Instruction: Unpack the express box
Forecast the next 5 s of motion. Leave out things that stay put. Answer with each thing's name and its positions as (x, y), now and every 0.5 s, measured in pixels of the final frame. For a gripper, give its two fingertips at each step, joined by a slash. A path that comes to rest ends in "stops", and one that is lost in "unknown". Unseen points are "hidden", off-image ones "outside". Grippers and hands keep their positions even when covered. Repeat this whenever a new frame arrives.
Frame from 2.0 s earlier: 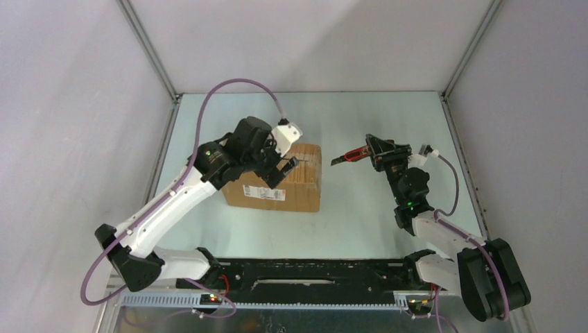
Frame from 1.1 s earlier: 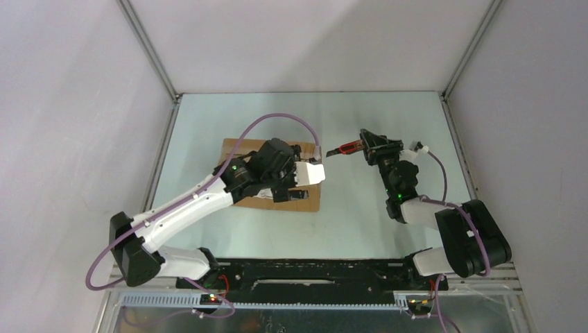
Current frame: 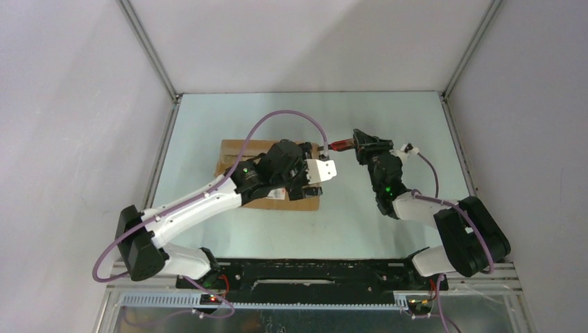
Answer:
cardboard box: (269, 176) (267, 176) (265, 179) (261, 184) (255, 189) (249, 190) stops
red utility knife: (345, 144) (343, 145) (339, 147) (333, 148) (327, 154) (323, 162) (322, 163) (321, 167) (324, 173) (325, 179) (326, 183)
robot's left gripper: (301, 158)/(308, 186) (302, 158)/(309, 186) (304, 159)/(310, 186) (300, 159)/(307, 187) (292, 168)/(299, 197) (272, 171)/(282, 199) (278, 173)/(287, 200) stops
robot's right gripper: (357, 129)/(356, 132) (352, 131)/(351, 134) (346, 133)/(345, 136) (338, 134)/(338, 137) (330, 139)/(330, 141) (323, 147)/(323, 149) (322, 147)/(322, 150) (320, 152)/(320, 155) (322, 161)/(321, 164) (323, 169)/(323, 172) (322, 173)/(322, 175)

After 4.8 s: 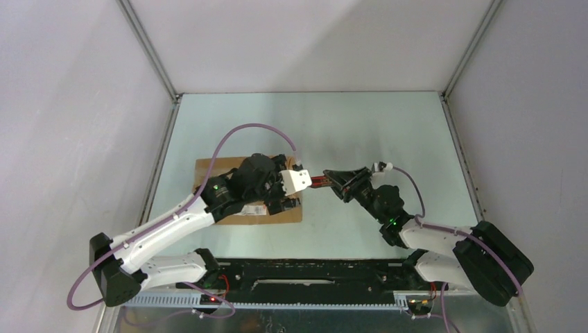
red utility knife: (326, 181) (327, 186) (327, 192) (331, 205) (337, 201) (341, 201) (341, 217) (341, 224) (348, 196) (360, 151) (362, 148)
robot's left gripper: (280, 171)/(289, 199) (280, 171)/(289, 199) (280, 171)/(289, 198) (285, 165)/(295, 192) (283, 162)/(293, 190) (300, 163)/(304, 198) (327, 201)/(323, 225) (329, 229)/(329, 232) (348, 206)/(348, 206) (357, 168)/(357, 167) (361, 168)/(360, 164)
robot's right gripper: (323, 172)/(323, 175) (322, 180)/(322, 182) (323, 188)/(322, 191) (328, 213)/(328, 215) (337, 211)/(337, 213) (346, 215)/(346, 215) (344, 241)/(344, 239) (342, 236)/(342, 234) (352, 186)/(360, 182) (355, 149)/(359, 150) (352, 138)/(353, 138)

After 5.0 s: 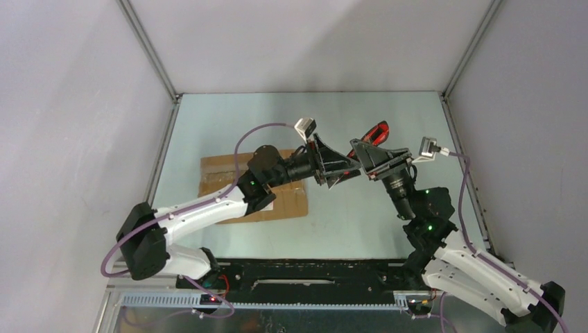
red utility knife: (362, 148) (351, 169) (333, 190) (332, 190) (332, 186) (331, 183) (331, 182) (341, 164) (346, 143) (347, 141) (339, 143)
robot's left gripper: (360, 171)/(360, 164) (317, 150)/(325, 153) (332, 156)/(338, 161) (336, 157)/(336, 158) (336, 151)/(336, 151) (337, 148)/(337, 148) (339, 147)/(340, 147) (309, 131)/(327, 135) (231, 163)/(260, 172) (258, 176)/(268, 205) (266, 170)/(272, 199)
robot's right gripper: (352, 138)/(353, 138) (336, 164)/(336, 162) (318, 187)/(318, 186) (319, 186)/(319, 182) (314, 188)/(314, 186) (314, 190)/(313, 186) (312, 189)/(312, 187) (325, 163)/(326, 162) (330, 134)/(331, 136) (340, 130)/(341, 133) (330, 134)/(330, 137)

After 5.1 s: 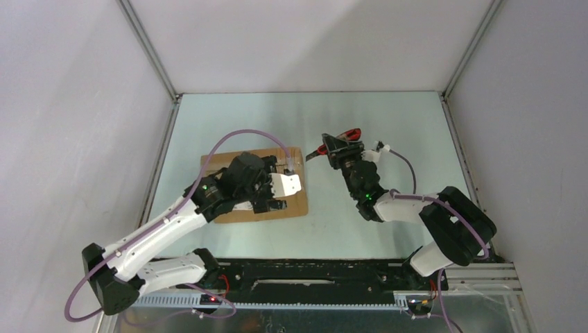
red utility knife: (335, 143) (332, 143) (331, 144) (331, 145) (329, 148) (326, 148) (328, 151) (329, 155) (325, 161) (318, 170) (331, 173)
robot's left gripper: (267, 169)/(273, 197) (267, 169)/(275, 198) (267, 169)/(275, 197) (267, 169)/(275, 197) (269, 169)/(277, 197) (269, 171)/(276, 198) (269, 170)/(276, 197) (269, 170)/(277, 197) (269, 167)/(278, 194) (272, 169)/(280, 197) (270, 142)/(288, 169)
robot's right gripper: (325, 133)/(325, 136) (322, 131)/(322, 135) (321, 135)/(321, 139) (321, 134)/(321, 138) (317, 141)/(317, 144) (311, 144)/(312, 147) (310, 150)/(311, 153) (310, 157)/(310, 159) (305, 170)/(305, 172) (311, 181)/(311, 181) (333, 166)/(339, 181)

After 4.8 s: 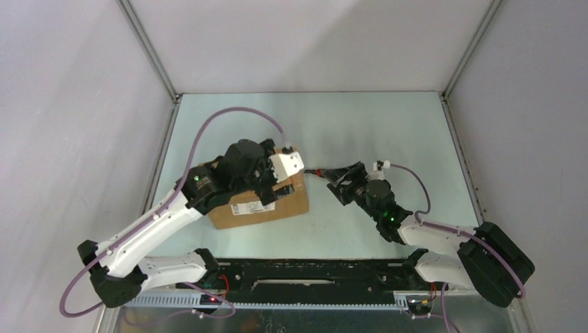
cardboard box: (254, 188) (254, 188) (254, 188) (254, 188) (254, 188) (243, 194) (231, 201) stops
robot's left gripper: (269, 159)/(282, 188) (318, 105)/(340, 131) (334, 159)/(342, 181) (318, 162)/(324, 181) (323, 162)/(330, 180) (301, 165)/(310, 185) (324, 140)/(331, 165) (319, 150)/(327, 173) (301, 140)/(322, 156) (292, 142)/(317, 153) (304, 154)/(328, 166)
robot's right gripper: (323, 169)/(328, 182) (349, 164)/(355, 181) (391, 167)/(394, 185) (386, 172)/(391, 189) (381, 174)/(387, 190) (359, 171)/(369, 186) (342, 162)/(350, 178) (344, 147)/(353, 162) (337, 144)/(352, 154) (338, 163)/(348, 168) (350, 154)/(350, 154)

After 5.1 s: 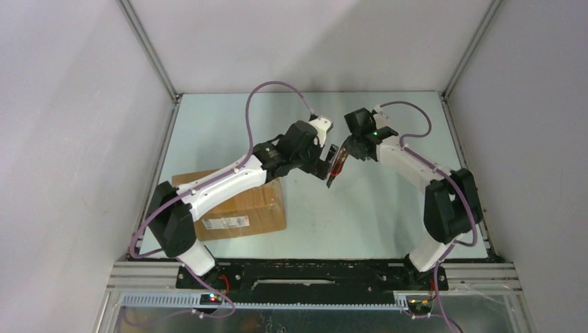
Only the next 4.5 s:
red utility knife: (338, 163) (341, 152) (340, 149) (341, 150) (341, 150) (343, 156) (334, 153) (326, 149) (328, 150) (334, 154)
robot's left gripper: (307, 156)/(330, 168) (322, 157)/(339, 169) (301, 144)/(324, 148) (269, 122)/(296, 125) (273, 132)/(297, 136) (279, 136)/(303, 137) (304, 150)/(324, 151) (314, 154)/(332, 160) (325, 154)/(326, 154) (336, 161)/(337, 161)
robot's right gripper: (351, 150)/(351, 150) (354, 139)/(354, 139) (349, 127)/(362, 133) (329, 140)/(347, 136) (329, 142)/(339, 139) (338, 145)/(344, 145) (331, 127)/(338, 129) (320, 131)/(328, 134) (323, 132)/(331, 135) (331, 135)/(345, 138)

